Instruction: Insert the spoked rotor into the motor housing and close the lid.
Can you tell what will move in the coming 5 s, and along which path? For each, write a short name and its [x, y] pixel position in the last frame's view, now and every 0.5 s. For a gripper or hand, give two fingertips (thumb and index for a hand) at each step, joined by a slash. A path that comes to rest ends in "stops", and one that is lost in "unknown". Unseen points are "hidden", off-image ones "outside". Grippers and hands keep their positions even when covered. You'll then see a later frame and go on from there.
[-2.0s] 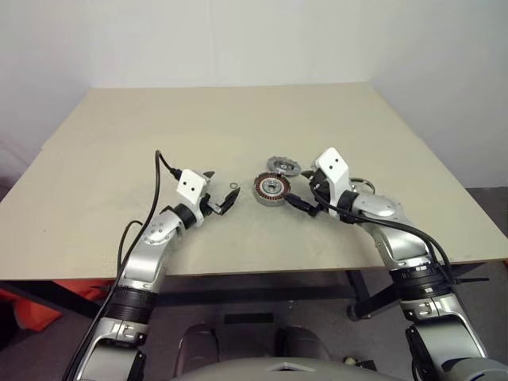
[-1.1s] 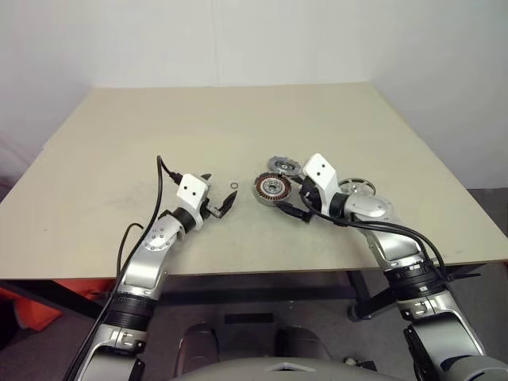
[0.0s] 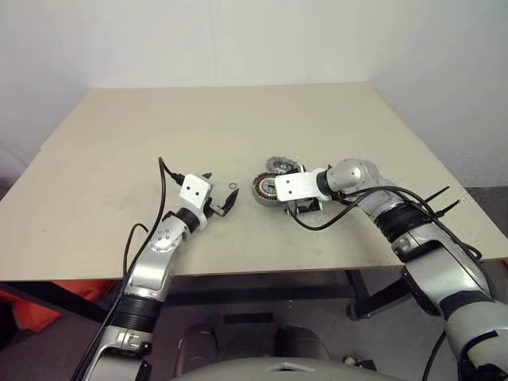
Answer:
motor housing with copper coils: [271, 189] [272, 187] [272, 187] [281, 193] [290, 195] [286, 198] [289, 199] [291, 199] [291, 199] [295, 200] [298, 201]
grey motor lid: [283, 166] [290, 167] [290, 167] [295, 170] [301, 173] [300, 175] [303, 175] [305, 176] [305, 176] [308, 177] [312, 178]
small ring washer: [233, 186] [233, 186] [233, 186] [235, 185] [235, 185] [233, 185] [237, 185] [238, 185] [238, 185] [242, 185] [245, 185]
left gripper: [213, 173]/[239, 188] [206, 175]/[233, 190] [206, 175]/[233, 190] [206, 175]/[233, 190] [208, 176]/[235, 190] [207, 175]/[234, 190] [212, 169]/[236, 186] [217, 172]/[240, 188] [225, 178]/[246, 192] [228, 178]/[248, 192] [232, 179]/[251, 191]
right gripper: [277, 204]/[283, 182] [278, 201]/[277, 186] [279, 200]/[276, 187] [289, 206]/[285, 191] [298, 209]/[294, 194] [295, 213]/[289, 195] [282, 158]/[297, 144] [296, 169]/[313, 156] [303, 198]/[316, 179] [302, 193]/[315, 173] [300, 188]/[314, 167]

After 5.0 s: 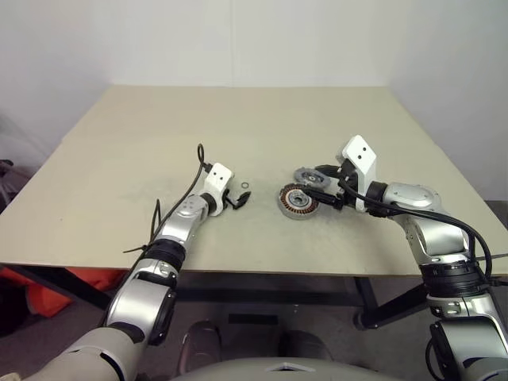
left gripper: [232, 179]/[251, 191] [239, 179]/[259, 194] [245, 179]/[265, 195] [250, 179]/[271, 195] [255, 183]/[268, 193] [260, 186]/[267, 190] [261, 186]/[267, 190] [259, 175]/[264, 179] [242, 168]/[247, 172] [284, 175]/[288, 181] [307, 189]/[310, 196]
right gripper: [300, 188]/[314, 167] [301, 188]/[316, 167] [302, 188]/[317, 167] [303, 187]/[318, 167] [303, 186]/[319, 165] [304, 183]/[319, 163] [303, 183]/[318, 163] [303, 183]/[318, 163] [295, 198]/[311, 178] [307, 216]/[324, 194] [315, 228]/[333, 205]
hand on the right: outside outside outside outside outside [487, 141]/[483, 146] [503, 129]/[501, 135] [505, 129]/[502, 136] [506, 131]/[505, 138] stops

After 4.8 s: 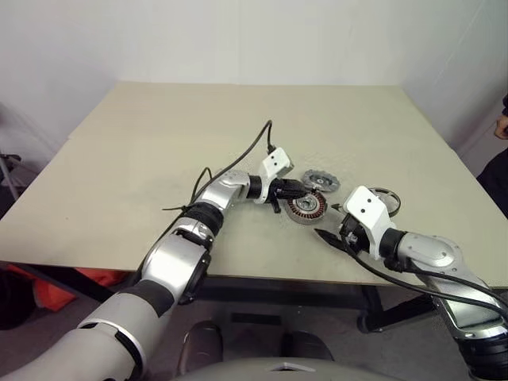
left gripper: [305, 186]/[308, 192] [311, 194]/[314, 201] [305, 185]/[310, 193] [297, 170]/[305, 180] [280, 157]/[290, 169] [272, 162]/[282, 173] [263, 166]/[274, 176] [257, 169]/[268, 178] stops
right gripper: [314, 229]/[331, 206] [318, 226]/[336, 204] [316, 217]/[333, 197] [312, 207]/[329, 188] [309, 201]/[325, 183] [303, 204]/[318, 187] [297, 207]/[312, 191] [294, 207]/[306, 194] [295, 204]/[303, 197] [298, 203]/[304, 197] [300, 202]/[305, 197]

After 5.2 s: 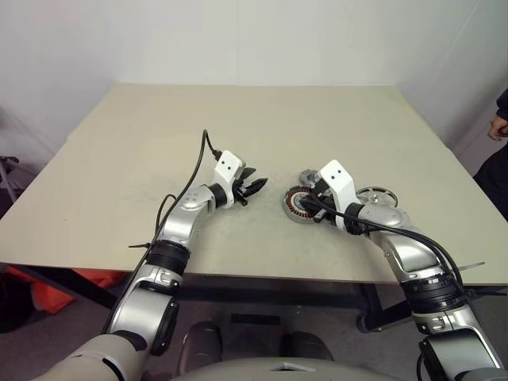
motor housing with copper coils: [303, 204] [303, 204] [303, 204] [303, 204] [303, 204] [303, 204] [299, 197] [234, 173] [225, 183] stops
grey motor lid: [317, 180] [317, 180] [317, 180] [317, 180] [317, 180] [317, 180] [317, 178] [255, 157] [247, 164] stops
small ring washer: [304, 202] [304, 202] [304, 202] [304, 202] [304, 202] [304, 202] [299, 193] hidden hidden hidden [223, 180]
left gripper: [256, 169]/[268, 179] [255, 170]/[267, 179] [254, 171]/[266, 180] [253, 171]/[265, 180] [253, 171]/[264, 179] [255, 173]/[267, 182] [261, 178]/[272, 187] [256, 177]/[267, 186] [251, 173]/[261, 183] [241, 164]/[252, 175] [212, 172]/[220, 190]
right gripper: [299, 202]/[305, 196] [296, 203]/[307, 192] [306, 194]/[312, 188] [300, 200]/[306, 195] [307, 188]/[312, 183] [372, 189]/[378, 183] [393, 191]/[397, 185] [379, 187]/[383, 180] [352, 183]/[356, 177] [302, 194]/[307, 189] [294, 198]/[298, 192]
hand on the right: [501, 133]/[498, 141] [501, 133]/[499, 141] [502, 133]/[500, 141] [502, 135]/[500, 142] [499, 136]/[496, 143] [401, 109]/[393, 116] [300, 173]/[289, 177] [256, 153]/[246, 154] [379, 138]/[367, 138] outside outside

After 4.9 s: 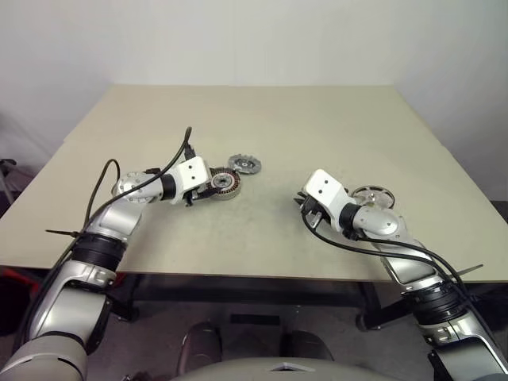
motor housing with copper coils: [223, 183] [221, 183] [222, 183] [222, 183] [226, 183] [227, 183] [228, 183] [225, 174] [230, 173] [259, 175] [287, 190]
grey motor lid: [245, 164] [243, 164] [244, 164] [244, 164] [248, 164] [248, 164] [250, 164] [220, 149] [223, 153] [255, 161] [285, 172]
small ring washer: [223, 180] [221, 180] [222, 180] [222, 180] [226, 180] hidden hidden hidden hidden [268, 172] [287, 186]
spoked rotor: [373, 200] [371, 199] [371, 199] [372, 200] [376, 202] [377, 202] [378, 203] [378, 203] [379, 204] stops
left gripper: [213, 172]/[221, 189] [208, 168]/[210, 199] [212, 172]/[204, 203] [214, 173]/[201, 203] [220, 176]/[205, 200] [223, 179]/[212, 194] [225, 179]/[217, 192] [225, 175]/[217, 187] [230, 173]/[222, 185] [258, 174]/[249, 187] [285, 189]/[276, 203]
right gripper: [294, 199]/[298, 193] [294, 194]/[298, 187] [292, 193]/[296, 187] [294, 188]/[299, 183] [298, 187]/[302, 181] [298, 187]/[303, 181] [298, 187]/[303, 181] [298, 187]/[302, 182] [297, 187]/[302, 181] [306, 185]/[311, 179] [318, 184]/[322, 179]

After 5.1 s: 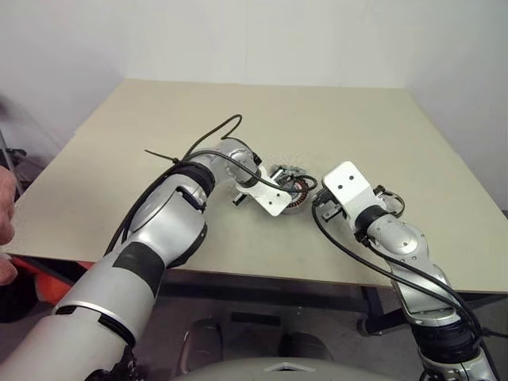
spoked rotor: [383, 205] [381, 205] hidden hidden [379, 204] [375, 201] [371, 196] [343, 188] [294, 182] [290, 189] [288, 192]
left gripper: [290, 193]/[280, 206] [291, 198]/[280, 211] [280, 162]/[278, 173] [270, 161]/[273, 171] [261, 180]/[266, 188] [264, 185]/[269, 193] [259, 183]/[264, 191] [256, 184]/[261, 193] [255, 185]/[259, 193] stops
right gripper: [320, 184]/[325, 179] [321, 184]/[326, 179] [345, 180]/[349, 174] [372, 191]/[382, 187] [391, 199]/[407, 198] [380, 210]/[383, 203] [369, 206]/[371, 198] [341, 198]/[343, 189] [295, 192]/[295, 184] [291, 198]/[291, 189] [290, 202]/[289, 193]

